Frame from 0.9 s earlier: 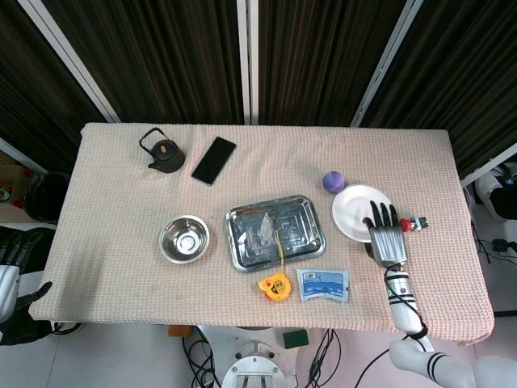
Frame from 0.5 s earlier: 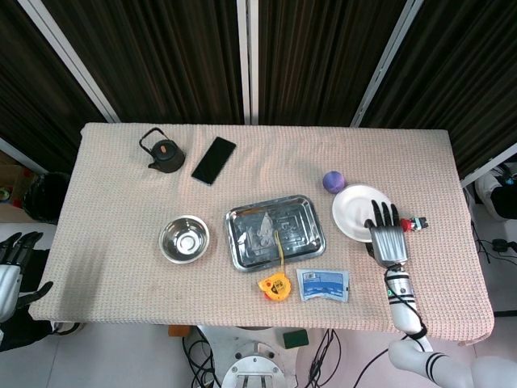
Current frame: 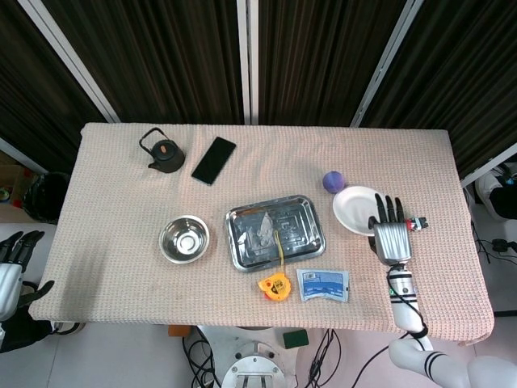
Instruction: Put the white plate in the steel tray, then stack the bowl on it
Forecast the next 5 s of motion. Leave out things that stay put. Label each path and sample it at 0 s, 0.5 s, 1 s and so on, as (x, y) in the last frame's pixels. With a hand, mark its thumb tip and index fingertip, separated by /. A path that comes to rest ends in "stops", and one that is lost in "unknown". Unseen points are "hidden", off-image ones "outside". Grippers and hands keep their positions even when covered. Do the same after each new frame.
white plate: (363, 211) (356, 212) (307, 209) (274, 211) (276, 222) (278, 230) (281, 235) stops
left robot hand: (53, 281)/(44, 232) (51, 281)/(41, 232) (47, 281)/(36, 232) (46, 281)/(35, 232) (50, 281)/(39, 233) (53, 281)/(42, 233) (52, 281)/(41, 233) (52, 281)/(43, 232) (68, 280)/(64, 231) (132, 280)/(145, 242) (168, 267)/(184, 245)
right robot hand: (371, 229)/(371, 217) (362, 221)/(361, 212) (314, 218)/(313, 208) (282, 223)/(280, 213) (286, 240)/(282, 230) (290, 254)/(283, 233) (295, 264)/(280, 221) (306, 262)/(293, 213) (341, 253)/(337, 200) (398, 238)/(419, 181) (416, 231)/(444, 175)

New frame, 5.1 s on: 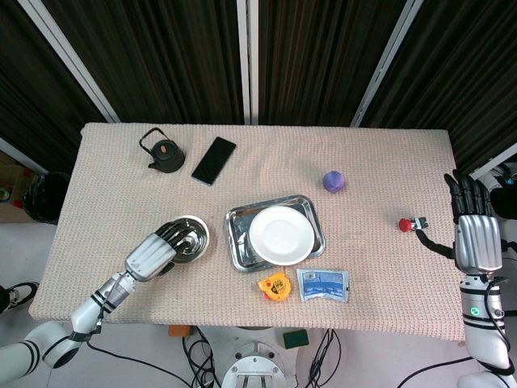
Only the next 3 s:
steel bowl: (184, 239) (191, 238) (207, 235) (263, 231) (287, 230) (284, 227) (285, 221)
left robot hand: (174, 262)/(189, 245) (181, 257)/(193, 246) (193, 252)/(205, 241) (246, 249)/(258, 237) (273, 245)/(285, 234) (268, 242)/(279, 232) (254, 238)/(282, 215)
right robot hand: (416, 230)/(445, 175) (422, 225)/(452, 174) (425, 226)/(455, 175) (441, 225)/(479, 175) (452, 225)/(493, 176) stops

